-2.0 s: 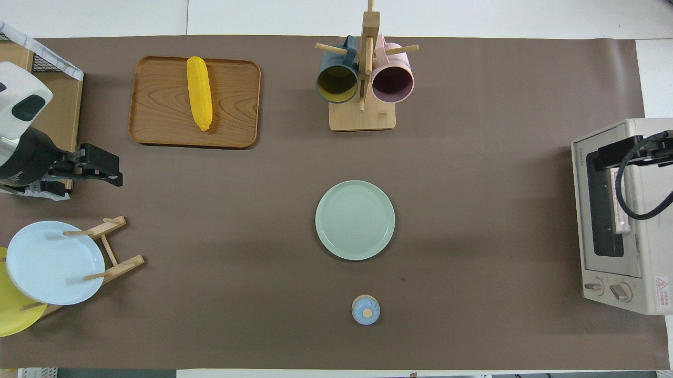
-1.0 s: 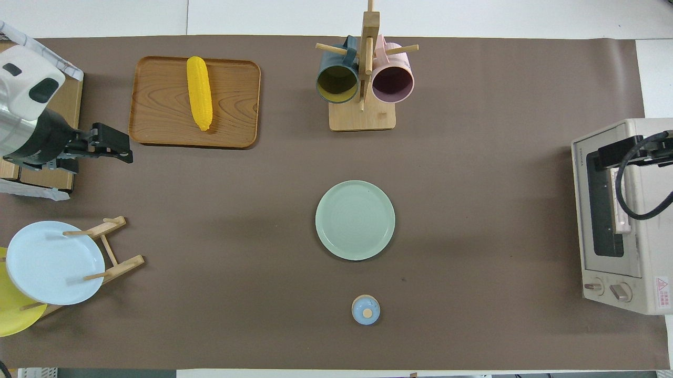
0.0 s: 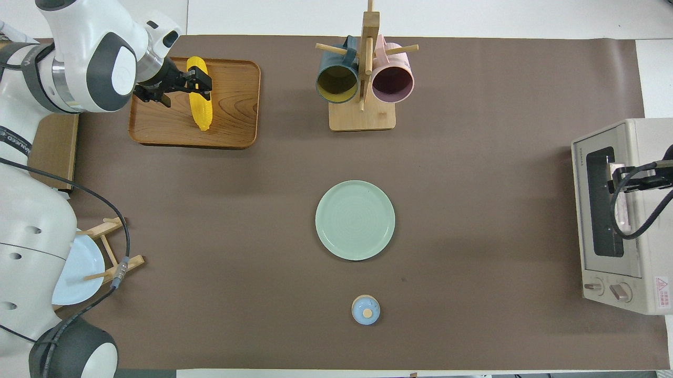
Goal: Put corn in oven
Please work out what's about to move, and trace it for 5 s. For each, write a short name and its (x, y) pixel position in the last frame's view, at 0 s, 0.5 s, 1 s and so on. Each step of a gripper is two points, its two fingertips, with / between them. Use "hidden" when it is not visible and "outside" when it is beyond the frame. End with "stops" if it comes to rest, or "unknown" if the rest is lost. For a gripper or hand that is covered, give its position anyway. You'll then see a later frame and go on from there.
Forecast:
yellow corn cob: (200, 93) (200, 93) (200, 93) (200, 93) (200, 93) (195, 95) (227, 131) (294, 199) (346, 226) (359, 235) (359, 231)
toaster oven door with glass window: (607, 200) (607, 200) (607, 200) (606, 200) (594, 200) (565, 202) (557, 203) (551, 205) stops
robot's left gripper: (204, 94)/(168, 100) (207, 84)/(172, 90) (210, 79)/(175, 84) (213, 80)/(178, 85) (211, 84)/(186, 88) (205, 87)/(186, 92) (209, 107)/(187, 118) (325, 190)/(304, 202) (357, 209)/(336, 218) (368, 218)/(347, 223) (366, 216)/(345, 220)
robot's right gripper: (628, 185)/(613, 186) (623, 199)/(622, 199) (628, 202)/(627, 202) (626, 202)/(626, 202) (588, 201)/(587, 201) (539, 200)/(539, 200) (515, 201)/(515, 201) (510, 202)/(510, 202) (506, 205)/(505, 205) (484, 207)/(484, 207) (489, 193)/(473, 194)

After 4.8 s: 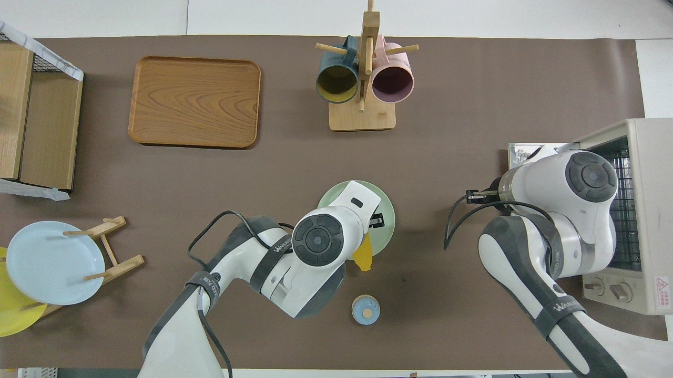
yellow corn cob: (360, 234) (358, 225) (354, 221) (355, 219) (355, 219) (355, 219) (356, 219) (358, 219) (372, 211) (396, 201) (507, 201)
pale green plate: (355, 219) (355, 219) (355, 219) (355, 219) (355, 219) (355, 219) (356, 219) (358, 219) (369, 213) (388, 205) (499, 202)
robot's left gripper: (366, 217)/(346, 221) (364, 213)/(342, 218) (357, 200)/(321, 211) (278, 169)/(238, 184) (156, 152)/(109, 166) (101, 188)/(46, 198) (101, 191)/(46, 199) (94, 179)/(39, 188) (108, 181)/(52, 187) (104, 180)/(49, 187) (100, 178)/(45, 186)
robot's right gripper: (482, 196)/(478, 196) (499, 192)/(465, 193) (498, 188)/(460, 189) (473, 181)/(433, 183) (358, 194)/(317, 196) (332, 202)/(302, 205) (329, 209)/(310, 211) (324, 214)/(318, 214) (330, 213)/(329, 213) (383, 191)/(381, 192) (488, 185)/(486, 185)

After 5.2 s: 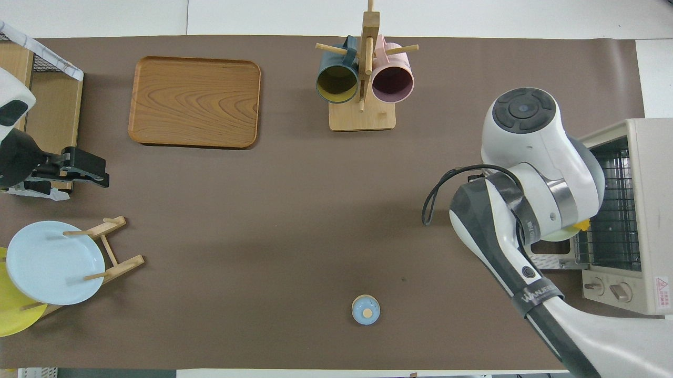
yellow corn cob: (560, 201) (606, 201) hidden hidden hidden (606, 202) (606, 202) (606, 202) (606, 202) hidden hidden
pale green plate: (552, 201) (599, 203) (610, 205) hidden hidden (604, 203) (604, 203) (604, 203) (604, 203) hidden hidden
toaster oven door with glass window: (547, 206) (547, 206) (547, 206) (547, 206) (547, 206) (547, 206) (547, 206) (547, 206) (549, 205) (597, 200) (607, 200)
robot's right gripper: (509, 196)/(507, 196) (550, 200)/(548, 200) (562, 204)/(561, 204) (565, 202)/(555, 203) (538, 193)/(526, 194) (484, 192)/(483, 192) (490, 201)/(490, 201) (505, 203)/(505, 203) (517, 200)/(517, 200) (601, 187)/(601, 187) (624, 188)/(613, 191)

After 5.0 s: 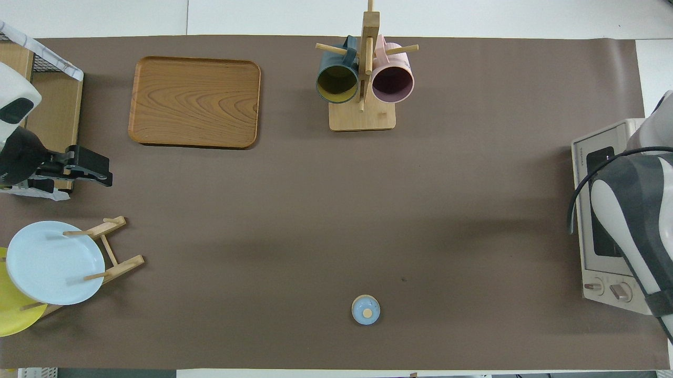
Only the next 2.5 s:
robot's right gripper: (624, 187)/(612, 191) (652, 170)/(598, 180) (642, 163)/(588, 169) (643, 166)/(588, 172) (653, 166)/(598, 171) (661, 168)/(605, 172)

